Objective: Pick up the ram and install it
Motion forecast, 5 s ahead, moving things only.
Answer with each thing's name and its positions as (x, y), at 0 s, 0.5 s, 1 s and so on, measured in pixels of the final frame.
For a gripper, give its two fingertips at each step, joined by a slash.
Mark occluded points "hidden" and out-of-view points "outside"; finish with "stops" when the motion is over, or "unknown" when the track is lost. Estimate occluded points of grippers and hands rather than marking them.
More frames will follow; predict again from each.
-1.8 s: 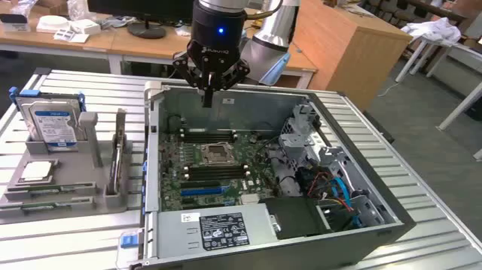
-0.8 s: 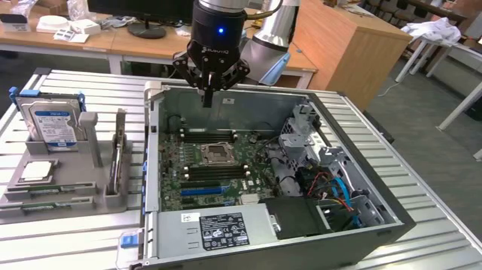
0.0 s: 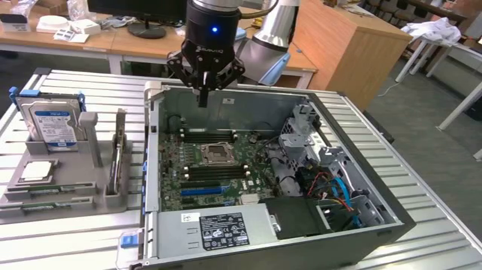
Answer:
gripper: (201, 104)/(201, 104) (192, 103)/(192, 103) (181, 103)/(180, 103) (169, 102)/(168, 102) (156, 101)/(156, 101) (144, 101)/(144, 101) (131, 100)/(131, 100) (117, 99)/(117, 99) (104, 99)/(104, 99) (93, 99)/(92, 99) (79, 98)/(79, 98)

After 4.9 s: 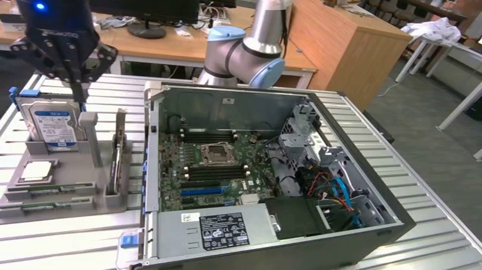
gripper: (82, 98)/(82, 98) (68, 98)/(68, 98) (56, 98)/(55, 98) (44, 98)/(44, 98) (37, 98)/(36, 98) (36, 97)/(36, 97) (36, 97)/(35, 97) (35, 98)/(35, 98) (33, 103)/(32, 103) (31, 106)/(30, 106) (29, 109)/(28, 109)

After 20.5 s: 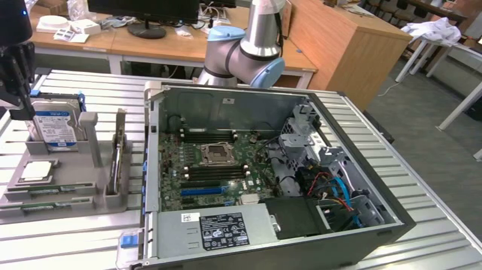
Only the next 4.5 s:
gripper: (27, 116)/(26, 116) (27, 116)/(27, 116) (28, 114)/(25, 119) (29, 112)/(24, 121) (31, 116)/(26, 125) (32, 120)/(28, 129) (34, 125)/(29, 134) (36, 129)/(31, 138) (37, 133)/(33, 142) (39, 137)/(35, 146)

